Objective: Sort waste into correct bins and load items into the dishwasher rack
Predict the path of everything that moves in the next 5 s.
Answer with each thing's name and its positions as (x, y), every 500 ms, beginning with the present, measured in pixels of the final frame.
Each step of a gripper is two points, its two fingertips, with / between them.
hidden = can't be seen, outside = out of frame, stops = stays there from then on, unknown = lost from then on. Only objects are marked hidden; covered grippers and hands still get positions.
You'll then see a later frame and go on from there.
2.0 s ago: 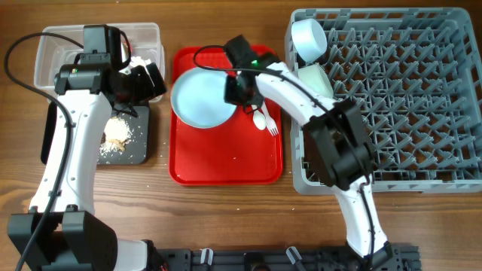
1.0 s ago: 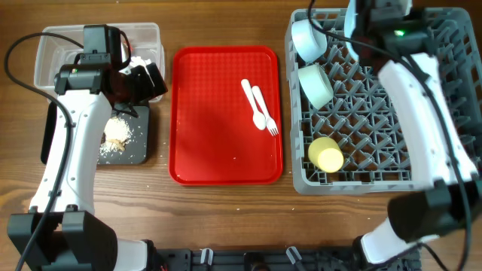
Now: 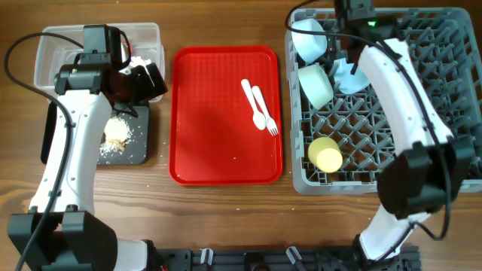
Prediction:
white plastic spoon: (254, 105) (254, 105) (254, 105) (254, 105) (254, 105) (254, 105) (254, 105) (255, 105) (257, 105) (288, 93) (365, 95)
white plastic fork: (265, 111) (265, 111) (265, 111) (265, 111) (265, 111) (265, 111) (265, 111) (262, 112) (263, 114) (292, 103) (364, 104)
robot's right gripper: (345, 42)/(386, 33) (298, 2)/outside (247, 84)/(274, 76) (250, 106)/(273, 98) (250, 115)/(272, 107) (252, 115)/(270, 108) (253, 114)/(268, 109) (260, 111)/(262, 111) (261, 111)/(263, 111) (280, 76)/(281, 75) (360, 94)/(362, 94)

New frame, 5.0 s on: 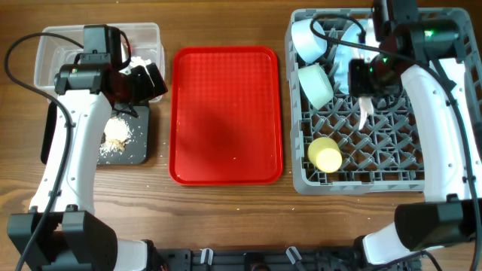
white plastic spoon: (365, 95) (354, 129) (343, 125) stops
white plastic fork: (364, 104) (357, 143) (355, 149) stops
robot's left gripper: (127, 101)/(162, 85) (127, 101)/(162, 85) (127, 101)/(162, 85) (127, 101)/(162, 85) (127, 101)/(162, 85) (127, 101)/(162, 86) (127, 101)/(162, 86) (127, 101)/(162, 86) (127, 102)/(162, 87) (106, 74)/(147, 63) (120, 134)/(159, 133)
robot's right gripper: (360, 94)/(362, 94) (347, 133)/(364, 135) (352, 105)/(377, 107) (381, 84)/(438, 88) (387, 36)/(447, 37) (354, 109)/(399, 108) (342, 137)/(379, 137) stops

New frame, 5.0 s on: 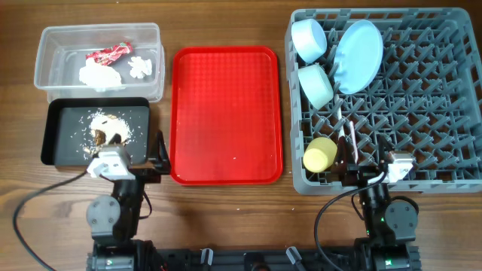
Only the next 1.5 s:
robot's left gripper: (120, 134)/(159, 133) (125, 144)/(163, 143) stops

